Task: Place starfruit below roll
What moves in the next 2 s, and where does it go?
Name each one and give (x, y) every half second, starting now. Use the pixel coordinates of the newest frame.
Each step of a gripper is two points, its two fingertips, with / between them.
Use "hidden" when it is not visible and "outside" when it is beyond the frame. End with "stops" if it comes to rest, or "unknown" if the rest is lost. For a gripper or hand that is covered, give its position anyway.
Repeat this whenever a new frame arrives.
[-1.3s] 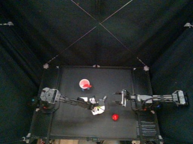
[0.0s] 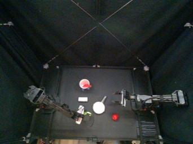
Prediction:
green starfruit: (87, 114) (84, 115) (83, 117) (84, 115) (84, 115)
robot's left gripper: (88, 112)/(85, 119) (84, 114)/(82, 121) (84, 114)/(82, 120) (85, 112)/(83, 119) (85, 112)/(83, 119)

